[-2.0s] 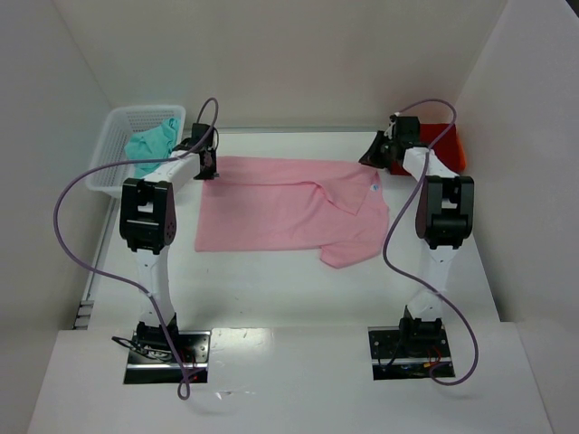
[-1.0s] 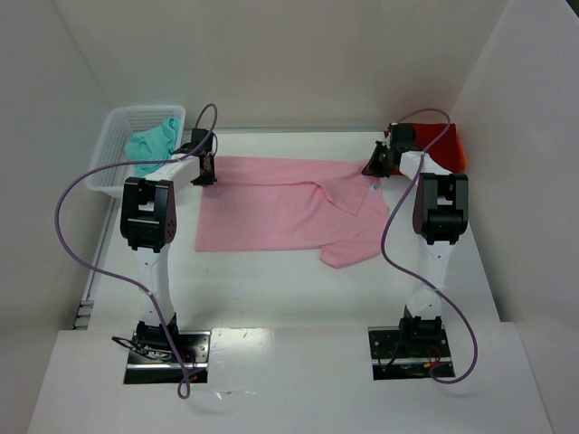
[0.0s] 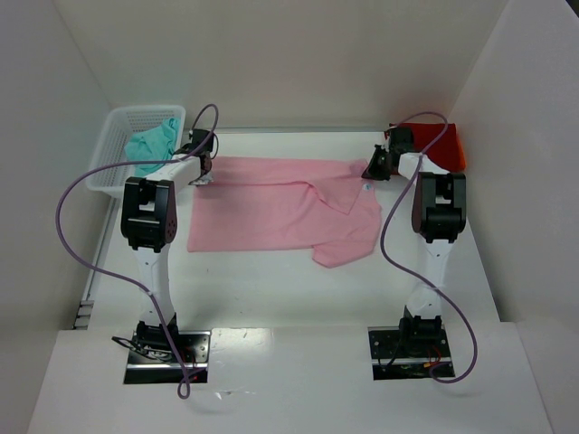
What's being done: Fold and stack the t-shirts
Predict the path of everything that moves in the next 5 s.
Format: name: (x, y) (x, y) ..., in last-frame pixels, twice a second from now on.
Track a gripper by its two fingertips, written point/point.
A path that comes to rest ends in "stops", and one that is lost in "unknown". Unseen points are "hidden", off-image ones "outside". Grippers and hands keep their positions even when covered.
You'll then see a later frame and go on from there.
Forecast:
left gripper: (207, 183)/(211, 180) (207, 183)/(211, 180) (207, 183)/(211, 180) (207, 183)/(211, 180) (208, 183)/(212, 181) (200, 152)/(216, 149) (191, 134)/(218, 131) (191, 164)/(215, 171) (205, 174)/(227, 210) (220, 163)/(244, 197) (220, 159)/(243, 193)
right gripper: (362, 175)/(366, 178) (357, 173)/(366, 177) (361, 174)/(365, 177) (366, 175)/(369, 177) (363, 173)/(372, 177) (367, 149)/(385, 160) (370, 144)/(396, 161) (369, 191)/(394, 210) (360, 205)/(385, 224) (327, 196)/(347, 208) (309, 198)/(327, 207)

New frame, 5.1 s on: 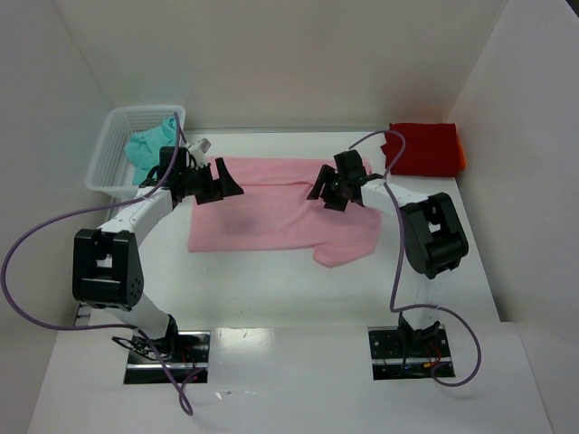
left gripper: (220, 158)/(243, 193) (220, 158)/(243, 193) (220, 160)/(243, 195) (219, 161)/(242, 196) (217, 162)/(238, 197) (213, 167)/(235, 196) (202, 183)/(232, 183) stops
right gripper: (307, 198)/(325, 207) (309, 185)/(326, 193) (309, 191)/(326, 199) (309, 193)/(325, 201) (313, 192)/(327, 199) (316, 190)/(329, 196) (317, 183)/(327, 188) (317, 189)/(329, 195) (317, 201)/(331, 206) (329, 200)/(344, 207) (340, 207)/(354, 214)

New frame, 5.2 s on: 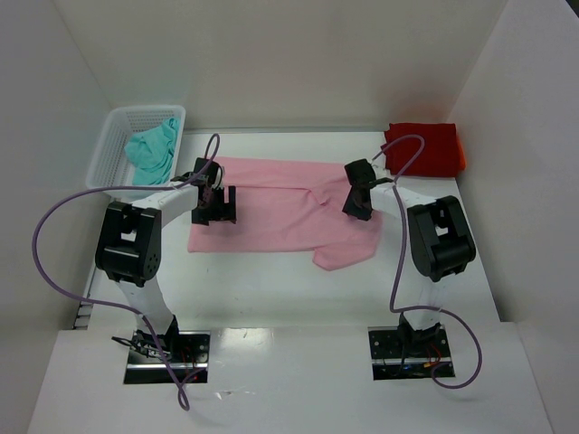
left gripper: (203, 187)/(233, 186) (203, 188)/(233, 187) (204, 188)/(234, 187) (204, 188)/(234, 187) (205, 174)/(235, 173) (207, 152)/(233, 150) (208, 141)/(227, 139) (213, 142)/(225, 140) (215, 148)/(227, 146) (213, 158)/(234, 157) (212, 169)/(240, 168)
right gripper: (343, 211)/(356, 218) (344, 210)/(351, 216) (345, 209)/(352, 215) (349, 208)/(360, 215) (362, 188)/(375, 196) (372, 164)/(382, 172) (362, 173)/(372, 179) (364, 173)/(371, 179) (360, 181)/(370, 189) (349, 198)/(368, 210) (339, 214)/(366, 232)

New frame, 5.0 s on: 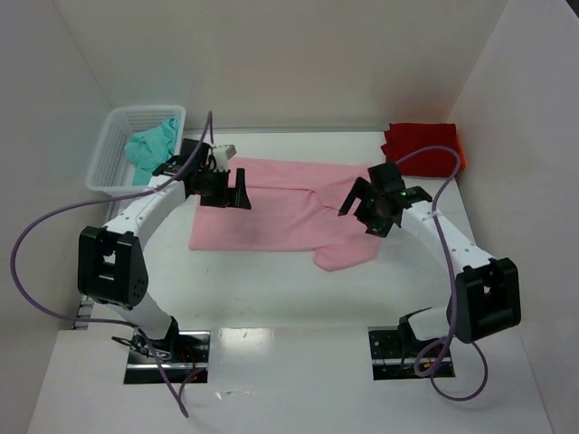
left gripper: (212, 169)/(241, 168) (266, 197)/(294, 206) (271, 195)/(300, 202) (237, 187)/(266, 189) (195, 187)/(223, 183) (182, 192)/(209, 184) (175, 198)/(202, 188) (176, 204)/(201, 193) (178, 211)/(199, 201) (181, 215)/(195, 207) (183, 215)/(191, 211)
right gripper: (338, 214)/(366, 232) (345, 243)/(370, 265) (349, 255)/(371, 275) (350, 253)/(372, 273) (351, 248)/(371, 265) (358, 246)/(371, 257) (359, 237)/(378, 253) (354, 241)/(378, 260) (355, 246)/(376, 264) stops

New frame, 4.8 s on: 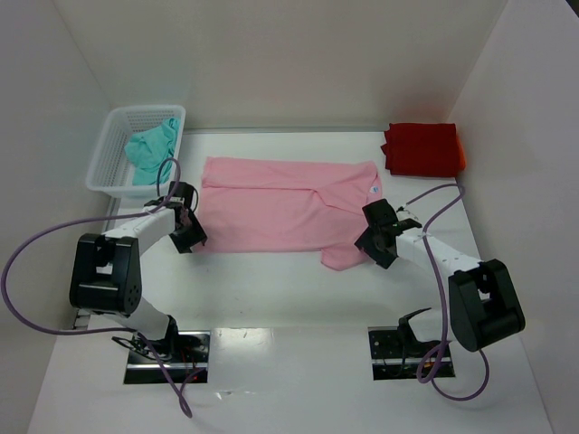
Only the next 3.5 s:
pink t-shirt: (289, 209) (289, 209) (289, 209) (290, 205) (291, 198) (292, 192) (291, 189) (289, 188)
left gripper: (182, 215)/(191, 211) (185, 214)/(190, 212) (185, 214)/(190, 211) (190, 207)/(194, 204) (197, 198)/(202, 194) (204, 190)/(209, 184) (205, 185)/(210, 178) (204, 181)/(209, 174)
right gripper: (356, 247)/(376, 264) (356, 246)/(376, 263) (362, 247)/(374, 258) (362, 235)/(372, 245) (361, 214)/(371, 224) (360, 194)/(370, 203) (358, 185)/(370, 195) (356, 182)/(370, 192)

